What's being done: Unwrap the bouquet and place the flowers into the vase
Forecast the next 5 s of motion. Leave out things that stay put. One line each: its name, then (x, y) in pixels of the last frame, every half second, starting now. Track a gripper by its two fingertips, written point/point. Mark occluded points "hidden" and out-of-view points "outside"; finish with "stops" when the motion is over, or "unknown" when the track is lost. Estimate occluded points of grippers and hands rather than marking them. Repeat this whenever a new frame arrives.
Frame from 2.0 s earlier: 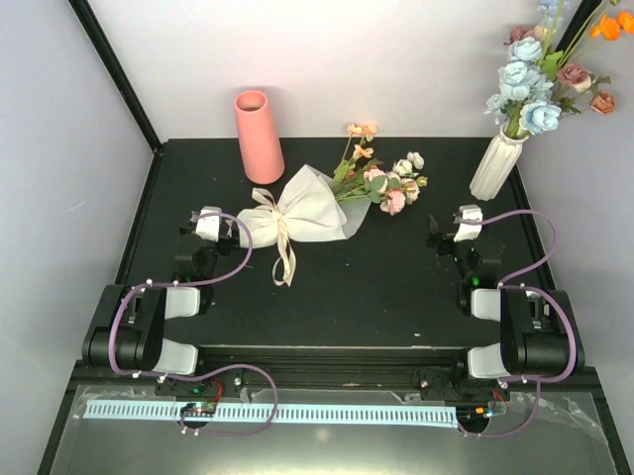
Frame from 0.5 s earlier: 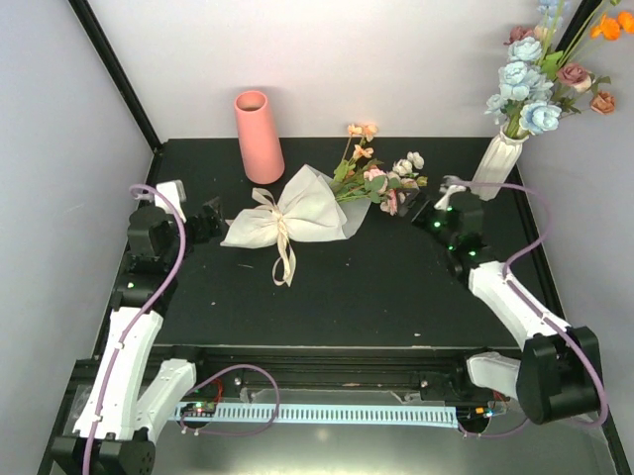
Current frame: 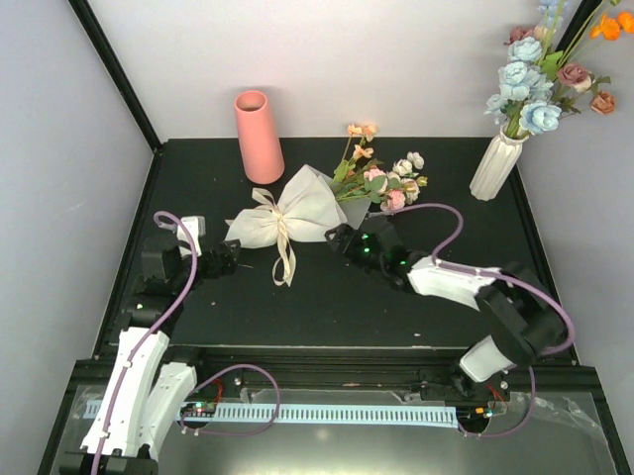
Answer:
flower bouquet in white wrapping: (329, 201) (329, 201) (338, 202) (345, 209) stops
cream ribbon: (278, 233) (278, 233) (291, 238) (304, 248) stops
robot's left gripper: (205, 244)/(239, 242) (209, 243)/(242, 242) (220, 248)/(250, 246) (259, 261)/(289, 263) (279, 251)/(306, 259) (305, 294)/(325, 307) (317, 299)/(329, 307) (324, 291)/(324, 291) (296, 276)/(296, 276) (281, 287)/(281, 287) (261, 273)/(297, 283)
robot's right gripper: (326, 234)/(349, 250) (305, 233)/(319, 243) (336, 233)/(338, 234) (351, 258)/(357, 259) (350, 261)/(361, 261) (356, 256)/(375, 257) (363, 258)/(383, 260) (364, 260)/(383, 261) (350, 273)/(367, 271) (323, 273)/(337, 269) (328, 272)/(328, 272)

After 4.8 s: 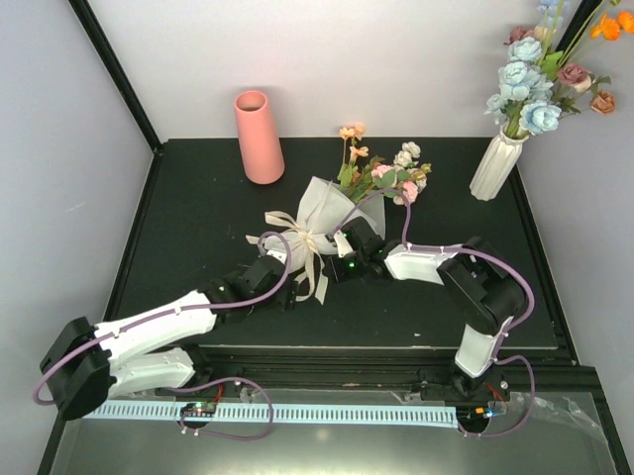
flower bouquet in white wrapping: (345, 209) (345, 209) (345, 209) (345, 209) (346, 210) (354, 208) (355, 208) (353, 208) (352, 208) (350, 210) (358, 221)
cream ribbon: (303, 250) (304, 251) (304, 251) (304, 251) (310, 255) (318, 252) (320, 254) (324, 250) (337, 234) (337, 247) (343, 272)
robot's left gripper: (268, 279)/(297, 287) (251, 264)/(287, 270) (258, 263)/(292, 270) (259, 265)/(293, 271) (264, 264)/(297, 271) (290, 264)/(300, 266) (292, 264)/(294, 265) (291, 264)/(292, 264) (292, 265)/(292, 265) (295, 269)/(296, 269) (297, 281)/(319, 290)
robot's right gripper: (323, 272)/(325, 272) (334, 265)/(334, 265) (321, 272)/(331, 268) (321, 264)/(322, 264) (327, 265)/(327, 265) (329, 264)/(329, 264) (335, 252)/(335, 252) (349, 233)/(349, 233) (402, 187)/(402, 187) (416, 209)/(422, 208) (396, 252)/(424, 254)

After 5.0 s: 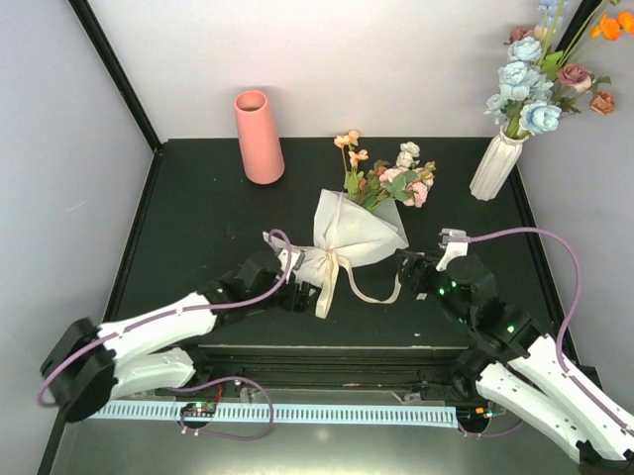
flower bouquet in white wrapping: (359, 222) (359, 222) (358, 225) (338, 232) (328, 235) (330, 235) stops
cream ribbon: (344, 274) (346, 274) (355, 282) (369, 289) (375, 291) (373, 290) (370, 290) (369, 289) (369, 288) (369, 287) (363, 284)
robot's left gripper: (296, 280)/(319, 290) (291, 253)/(306, 259) (310, 270)/(318, 274) (340, 302)/(346, 307) (313, 279)/(331, 296) (300, 268)/(312, 277) (275, 274)/(303, 270) (299, 290)/(317, 277) (319, 283)/(324, 279) (321, 276)/(321, 276) (318, 275)/(318, 274)
robot's right gripper: (396, 252)/(424, 254) (366, 255)/(392, 262) (354, 256)/(373, 260) (340, 245)/(358, 247) (350, 233)/(368, 232) (360, 248)/(381, 246) (354, 279)/(374, 277) (355, 297)/(375, 295) (358, 297)/(379, 296) (350, 302)/(370, 299) (338, 308)/(357, 304)

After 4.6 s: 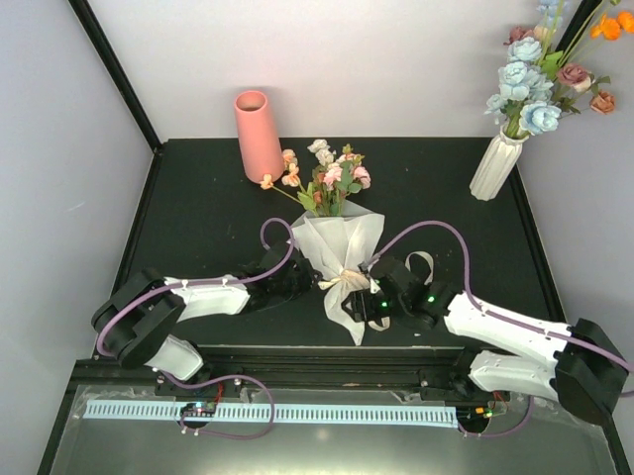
flower bouquet in white wrapping: (332, 235) (334, 230) (336, 225) (337, 222) (336, 222) (336, 223) (336, 223) (336, 223) (336, 223) (337, 222) (342, 221)
cream ribbon: (369, 287) (361, 282) (353, 278) (343, 274) (333, 271) (332, 271) (344, 276) stops
robot's left gripper: (320, 276)/(320, 276) (317, 274)/(317, 274) (290, 261)/(290, 261) (234, 253)/(234, 253) (192, 236)/(193, 236) (213, 231)/(247, 227) (285, 259)/(319, 272) (273, 244)/(306, 259) (349, 287)/(370, 309) (350, 300)/(365, 316) (328, 301)/(329, 301)
robot's right gripper: (342, 306)/(363, 301) (339, 306)/(356, 303) (349, 295)/(359, 294) (352, 293)/(362, 292) (351, 293)/(362, 291) (333, 267)/(355, 259) (360, 238)/(383, 237) (361, 232)/(385, 233) (350, 230)/(370, 231) (355, 237)/(368, 238) (363, 248)/(370, 248)

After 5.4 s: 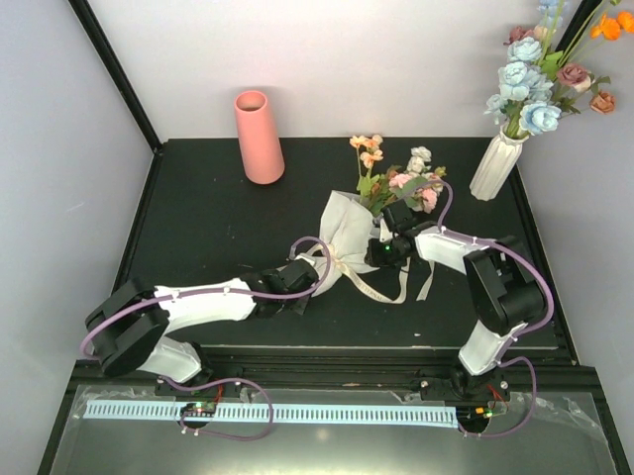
cream ribbon: (343, 275) (342, 276) (342, 277) (342, 278) (333, 283) (317, 292) (301, 301) (294, 317) stops
robot's left gripper: (298, 288)/(298, 288) (288, 284)/(305, 293) (303, 270)/(324, 283) (303, 274)/(321, 284) (300, 283)/(315, 291) (301, 283)/(316, 290) (301, 280)/(315, 286) (298, 277)/(310, 282) (300, 279)/(311, 283) stops
robot's right gripper: (366, 260)/(374, 261) (359, 251)/(372, 251) (353, 282)/(368, 279) (353, 290)/(369, 287) (342, 293)/(358, 290) (295, 321)/(307, 315) (286, 342)/(292, 323) (332, 325)/(352, 308) (343, 266)/(356, 259) (331, 261)/(339, 255) (329, 259)/(334, 255)

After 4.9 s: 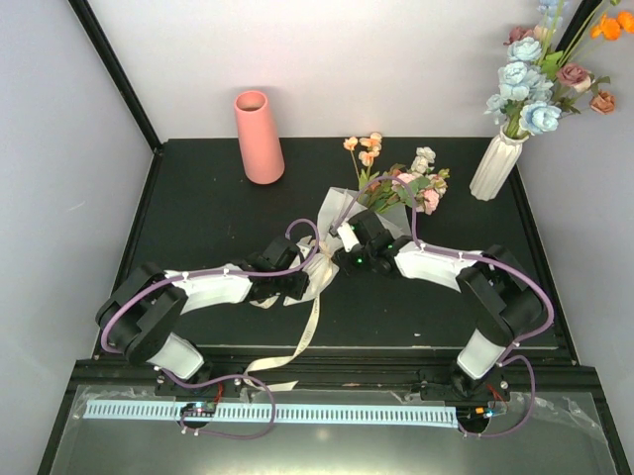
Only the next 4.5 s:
cream ribbon: (294, 317) (294, 316) (300, 312) (305, 309) (306, 308) stops
robot's right gripper: (333, 260)/(339, 256) (331, 256)/(333, 255) (336, 256)/(336, 256) (349, 278)/(349, 278) (347, 285)/(349, 283) (329, 280)/(336, 275) (323, 278)/(331, 272) (323, 279)/(332, 273) (328, 274)/(330, 272) (338, 277)/(338, 277)

